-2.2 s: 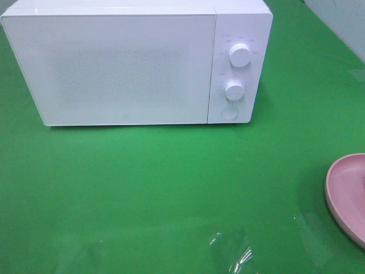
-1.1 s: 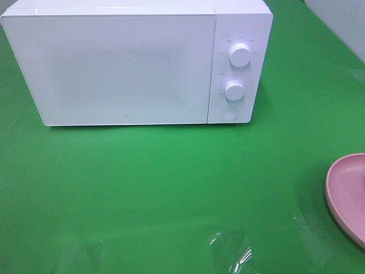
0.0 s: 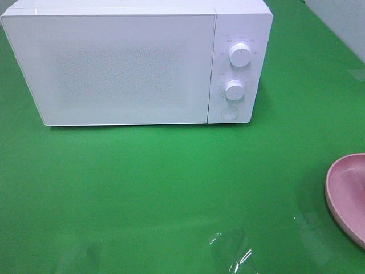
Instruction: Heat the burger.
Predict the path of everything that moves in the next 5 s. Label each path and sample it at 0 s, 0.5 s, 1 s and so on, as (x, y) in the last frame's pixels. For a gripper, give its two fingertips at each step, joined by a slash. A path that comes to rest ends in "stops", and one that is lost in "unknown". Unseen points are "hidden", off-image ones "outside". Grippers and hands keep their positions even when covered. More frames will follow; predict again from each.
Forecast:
black robot gripper: outside (356, 38)/(357, 38) (313, 65)/(318, 65) (277, 87)/(282, 87) (253, 91)/(258, 91) (229, 96)/(234, 96) (229, 105)/(232, 103) (233, 115)/(235, 112) (237, 122)/(237, 118) (233, 117)/(233, 113) (230, 114)/(230, 110)

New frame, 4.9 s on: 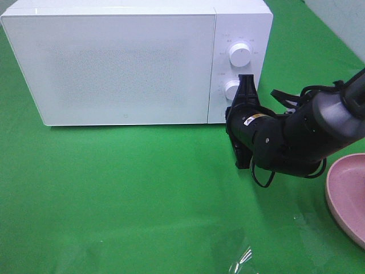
white microwave door: (113, 70) (113, 70) (113, 70) (105, 81) (91, 101) (78, 118) (66, 125) (54, 132) stops
black robot gripper: (230, 114)/(230, 110) (230, 113)/(230, 110) (229, 113)/(229, 110) (229, 113)/(229, 110) (229, 113)/(229, 110) (229, 114)/(229, 110) (228, 115)/(228, 112) (228, 117)/(228, 113) (220, 127)/(222, 123) (238, 152)/(244, 147) (284, 175)/(300, 166)

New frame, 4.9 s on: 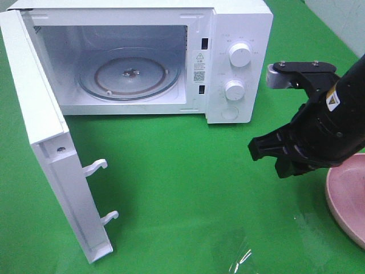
black robot gripper: (279, 171)/(292, 164) (302, 192)/(333, 177) (309, 204)/(341, 185) (315, 215)/(349, 193) (314, 218)/(351, 201) (326, 218)/(348, 206) (337, 218)/(347, 210) (349, 216)/(357, 208) (360, 217)/(364, 208) (364, 213)/(364, 203) (364, 206)/(364, 196)

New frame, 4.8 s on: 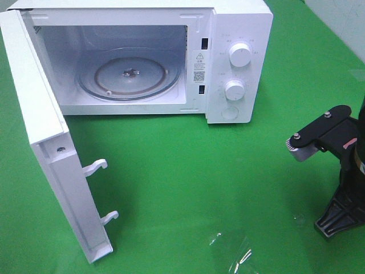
pink plate: hidden hidden (357, 177) (343, 177) (310, 165) (255, 156) (223, 147) (216, 145) (215, 142) (213, 140) (184, 126)
burger with lettuce: hidden hidden (362, 152) (351, 150) (308, 136) (241, 129) (204, 122) (196, 122) (196, 120) (197, 118) (170, 105)
black robot gripper: (364, 210)/(364, 200) (364, 200)/(364, 189) (359, 190)/(360, 179) (352, 175)/(356, 163) (331, 159)/(335, 147) (278, 151)/(279, 139) (249, 139)/(249, 126) (244, 128)/(244, 116) (245, 122)/(246, 110) (247, 116)/(248, 104) (212, 101)/(213, 90)

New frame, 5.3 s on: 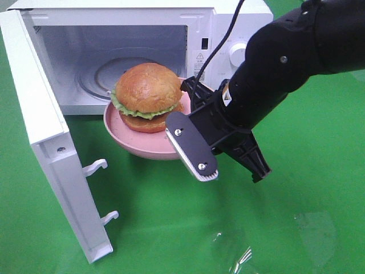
pink plate: (160, 118) (141, 109) (136, 98) (131, 88) (131, 79) (136, 75) (134, 72) stops
burger with lettuce: (147, 98) (129, 88) (124, 79) (120, 70) (119, 59) (125, 56) stops
black robot gripper: (186, 92)/(186, 82) (164, 84)/(164, 75) (154, 77)/(154, 67) (146, 69)/(146, 60) (143, 63)/(143, 55) (148, 62)/(148, 54) (146, 65)/(148, 50) (149, 73)/(151, 47) (164, 79)/(165, 45) (189, 88)/(199, 42) (241, 131)/(260, 69)

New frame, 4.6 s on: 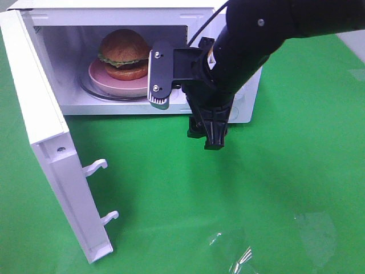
black robot gripper: (193, 89)/(205, 42) (249, 138)/(269, 73) (306, 182)/(329, 102) (359, 197)/(364, 117) outside outside outside outside outside outside outside

